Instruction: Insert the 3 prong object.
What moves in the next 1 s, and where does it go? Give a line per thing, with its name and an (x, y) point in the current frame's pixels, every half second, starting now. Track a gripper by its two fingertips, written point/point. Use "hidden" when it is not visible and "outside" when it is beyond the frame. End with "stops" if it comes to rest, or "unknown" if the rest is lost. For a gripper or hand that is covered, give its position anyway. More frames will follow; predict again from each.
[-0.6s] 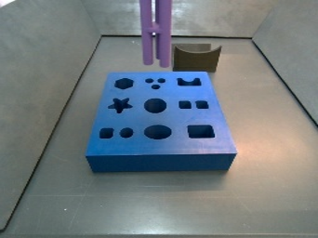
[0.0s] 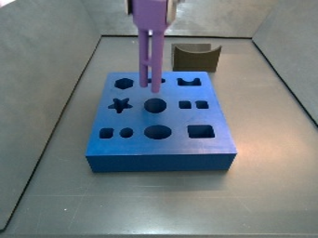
purple three-prong peg: (150, 38) (158, 37) (156, 40)
robot gripper: (130, 13)/(170, 22) (142, 15)/(174, 25) (140, 18)/(167, 30)

